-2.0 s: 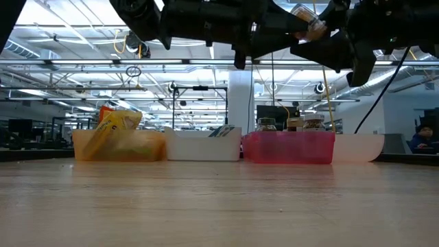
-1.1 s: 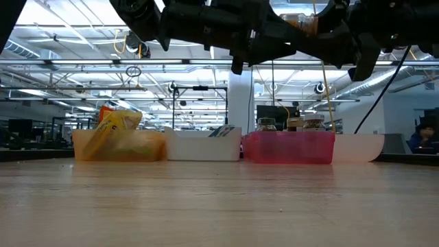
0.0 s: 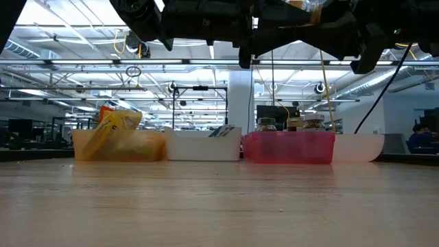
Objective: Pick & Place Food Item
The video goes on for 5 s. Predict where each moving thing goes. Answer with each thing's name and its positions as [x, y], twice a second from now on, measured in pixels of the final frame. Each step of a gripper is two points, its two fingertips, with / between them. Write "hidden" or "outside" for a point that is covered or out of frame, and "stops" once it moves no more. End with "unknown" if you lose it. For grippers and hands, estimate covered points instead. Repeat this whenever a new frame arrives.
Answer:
small clear spice jar: [303, 11] [303, 10] [303, 9] [303, 8] [303, 6] [303, 5] [303, 5] [303, 7] [303, 6] [297, 13] [289, 22]
robot's left gripper: [303, 32]/[308, 15] [302, 34]/[308, 17] [302, 34]/[307, 18] [302, 34]/[308, 17] [302, 33]/[308, 17] [301, 36]/[306, 19] [300, 37]/[306, 20] [300, 39]/[306, 22] [300, 39]/[305, 23] [299, 43]/[304, 29] [282, 66]/[288, 54]
robot's right gripper: [292, 36]/[289, 24] [291, 27]/[290, 15] [292, 35]/[289, 19] [293, 32]/[290, 14] [294, 27]/[291, 9] [294, 24]/[292, 7] [295, 22]/[292, 6] [294, 20]/[292, 8] [294, 20]/[292, 9] [293, 10]/outside [289, 22]/[292, 12]

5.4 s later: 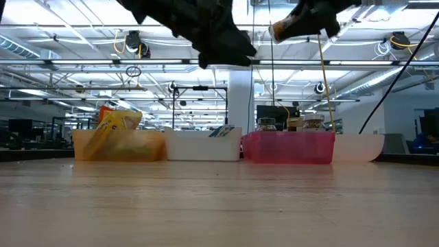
small clear spice jar: [283, 29] [275, 68] [274, 113] [277, 128] hidden hidden hidden hidden hidden hidden hidden
robot's left gripper: [254, 63]/[258, 53] [237, 47]/[242, 38] [229, 31]/[234, 25] [230, 8]/[233, 1] [230, 8]/[234, 0] [230, 10]/[234, 2] [231, 8]/[235, 0] outside outside outside [113, 15]/[106, 2]
robot's right gripper: [281, 38]/[280, 31] [273, 70]/[272, 69] [276, 117]/[274, 116] [283, 135]/[281, 135] [287, 147]/[284, 147] [288, 147]/[284, 146] [291, 92]/[286, 95] outside/[308, 4] outside/[343, 12] outside/[369, 13] [402, 6]/[373, 25]

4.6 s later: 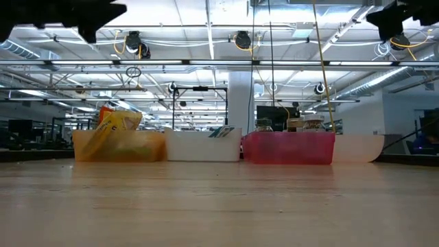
robot's left gripper: [129, 3]/outside [111, 17]/[104, 5] [108, 28]/[100, 17] [110, 40]/[103, 32] [110, 49]/[106, 42] [108, 50]/[100, 41] [108, 50]/[101, 43] [111, 63]/[111, 61] stops
robot's right gripper: outside/[370, 17] [405, 2]/[376, 21] [383, 6]/[356, 25] [364, 26]/[345, 38] [363, 48]/[343, 57] [358, 53]/[341, 62] [345, 62]/[341, 64] stops

